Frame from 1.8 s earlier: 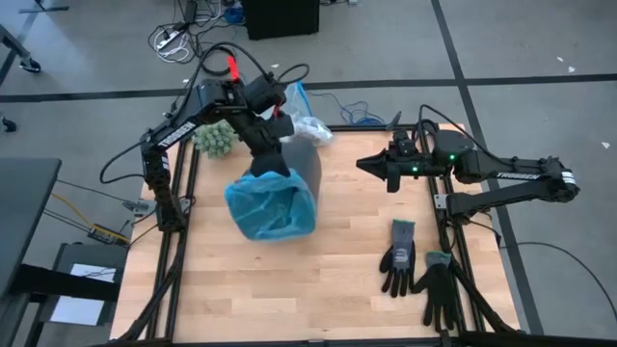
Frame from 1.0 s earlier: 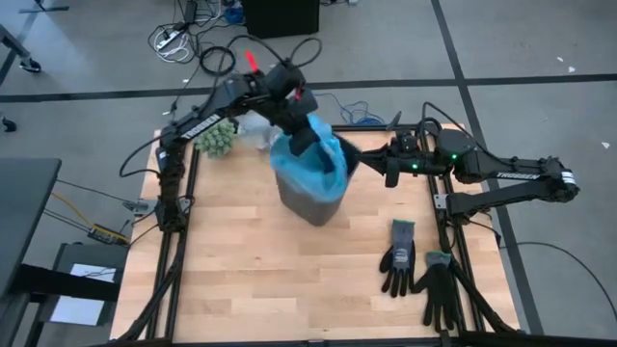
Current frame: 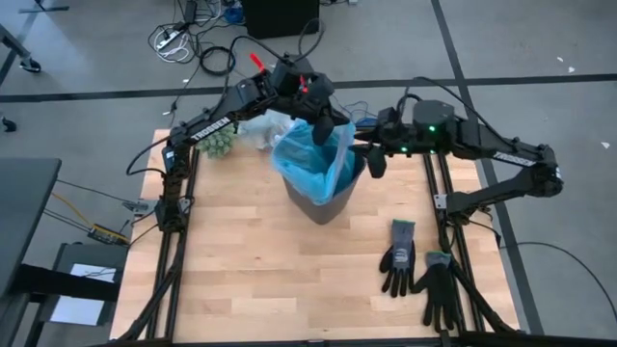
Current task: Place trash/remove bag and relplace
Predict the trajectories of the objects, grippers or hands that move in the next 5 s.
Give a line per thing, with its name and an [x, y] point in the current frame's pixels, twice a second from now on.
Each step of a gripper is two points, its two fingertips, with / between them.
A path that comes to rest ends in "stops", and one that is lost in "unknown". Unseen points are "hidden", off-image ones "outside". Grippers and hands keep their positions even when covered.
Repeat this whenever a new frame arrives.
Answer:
blue trash bag: [312, 162] [313, 163] [317, 164] [320, 165] [322, 165] [323, 165] [322, 164] [326, 165] stops
clear filled plastic bag: [269, 124] [269, 124] [272, 124] [275, 123] [277, 121] [280, 120] stops
robot's left gripper: [349, 121]/[349, 122] [353, 129]/[353, 130] [356, 144]/[356, 144] [359, 159]/[359, 160] [357, 141]/[358, 142] [335, 135]/[336, 136] [282, 127]/[283, 128] [278, 125]/[279, 126] [283, 133]/[284, 135] [280, 143]/[281, 144] [289, 138]/[289, 140]
robot's right gripper: [349, 147]/[354, 137] [347, 146]/[350, 141] [343, 157]/[343, 157] [363, 171]/[363, 171] [369, 167]/[369, 167] [373, 156]/[373, 156] [364, 158]/[364, 158] [375, 150]/[377, 146] [376, 148]/[378, 143] [377, 139]/[379, 133] [350, 133]/[351, 127]

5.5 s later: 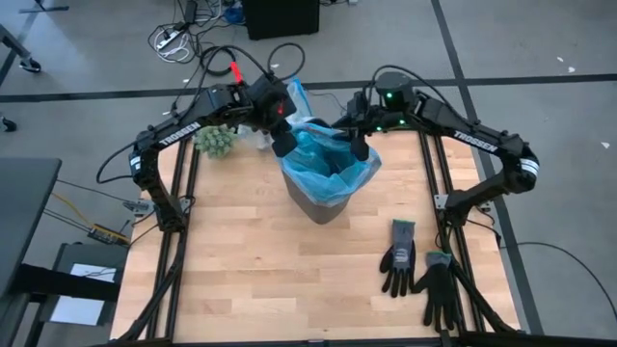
robot's left gripper: [290, 127]/[291, 129] [285, 132]/[286, 133] [281, 131]/[282, 132] [274, 141]/[275, 142] [288, 139]/[289, 141] [285, 129]/[286, 143] [297, 140]/[290, 152] [290, 146]/[284, 153] [282, 147]/[281, 147] [279, 145]/[279, 145] [281, 153]/[281, 153]
robot's right gripper: [330, 136]/[331, 127] [325, 127]/[325, 127] [318, 117]/[318, 117] [322, 114]/[322, 114] [318, 120]/[318, 120] [318, 123]/[318, 123] stops

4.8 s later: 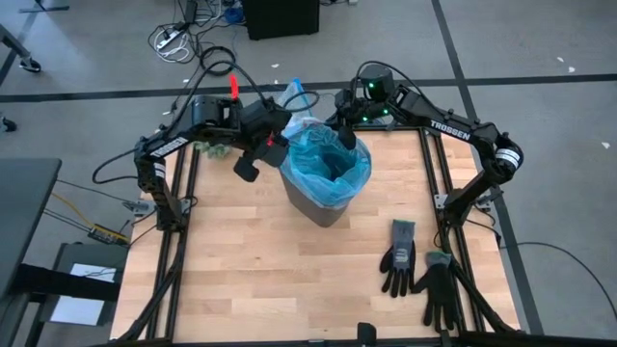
gray trash bin: [324, 175] [324, 175] [324, 175] [324, 175] [323, 175] [323, 175] [323, 175] [324, 176] [325, 180] [327, 185] [329, 189]
blue trash bag: [326, 164] [326, 164] [326, 165] [325, 166] [325, 167] [325, 168] [326, 171] [326, 172] [327, 175] [331, 179] [334, 179]
robot's left gripper: [280, 149]/[280, 149] [292, 147]/[292, 148] [286, 163]/[285, 170] [294, 146]/[287, 168] [291, 151]/[286, 168] [288, 154]/[287, 160] [282, 158]/[282, 161] [278, 173]/[279, 176] [274, 172]/[275, 175] [269, 165]/[270, 167] [268, 157]/[269, 158]
robot's right gripper: [319, 126]/[319, 126] [319, 126]/[319, 126] [320, 128]/[320, 128] [320, 133]/[320, 133] [320, 135]/[320, 135] [321, 135]/[321, 135] [331, 138]/[331, 138] [332, 142]/[332, 142] [333, 147]/[333, 147] [345, 166]/[345, 166] [364, 146]/[366, 137]

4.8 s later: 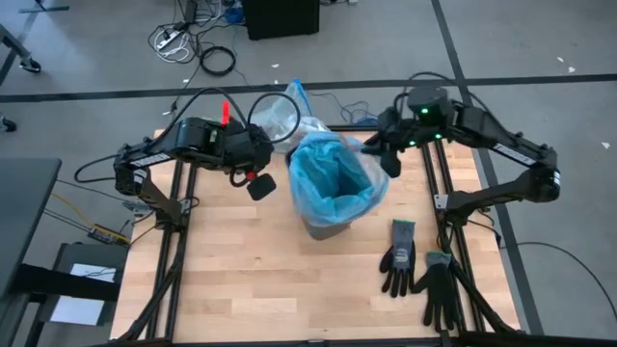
gray trash bin: [329, 189] [329, 189] [330, 189] [347, 194] stops
blue trash bag: [335, 179] [332, 179] [334, 179] [355, 186] stops
robot's left gripper: [265, 162]/[265, 162] [277, 166]/[282, 172] [275, 156]/[290, 160] [298, 159]/[312, 161] [312, 155]/[325, 158] [318, 166]/[330, 170] [320, 168]/[331, 171] [325, 170]/[325, 170] [329, 152]/[329, 153] [328, 146]/[329, 146] [325, 145]/[329, 149]
robot's right gripper: [359, 151]/[360, 147] [353, 142]/[356, 128] [349, 129]/[352, 119] [362, 112]/[362, 104] [367, 104]/[367, 97] [367, 104]/[367, 98] [365, 106]/[365, 101] [365, 106]/[364, 101] [364, 131]/[362, 124] [355, 151]/[353, 139] [351, 148]/[351, 147]

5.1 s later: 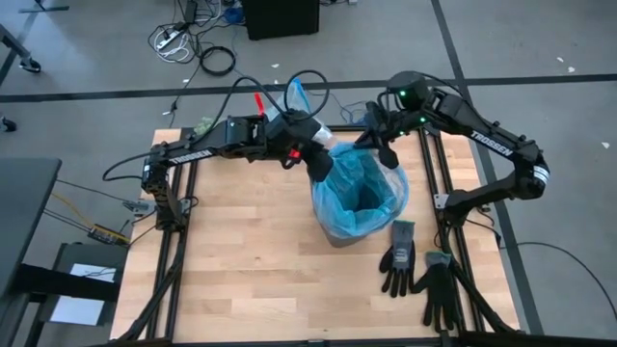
robot's left gripper: [323, 146]/[328, 151] [323, 145]/[329, 151] [327, 144]/[338, 155] [338, 150]/[344, 155] [329, 155]/[329, 155] [333, 143]/[337, 146] [329, 144]/[342, 155] [323, 149]/[329, 153] [311, 156]/[312, 156] stops
robot's right gripper: [352, 147]/[352, 146] [351, 136]/[351, 136] [356, 124]/[356, 124] [355, 121]/[355, 121] [356, 127]/[356, 127] [355, 123]/[355, 123] [355, 121]/[355, 121] [356, 127]/[356, 127] [348, 128]/[348, 128] [360, 130]/[360, 130] [373, 133]/[373, 127]

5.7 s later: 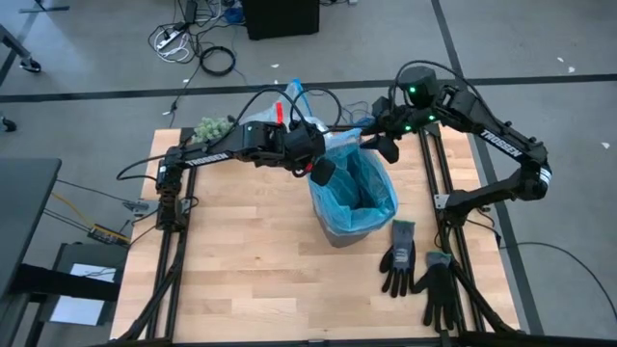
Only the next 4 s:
robot's left gripper: [316, 159]/[316, 159] [304, 165]/[305, 165] [314, 155]/[314, 155] [312, 152]/[313, 152] [308, 151]/[308, 151] [304, 149]/[304, 149] [307, 153]/[308, 154] [312, 166]/[312, 167] [315, 165]/[315, 165]
robot's right gripper: [358, 145]/[359, 135] [360, 144]/[360, 141] [366, 138]/[366, 135] [362, 145]/[364, 132] [355, 150]/[356, 141] [359, 145]/[359, 144] [361, 140]/[361, 140] [365, 140]/[365, 140] [368, 154]/[368, 154]

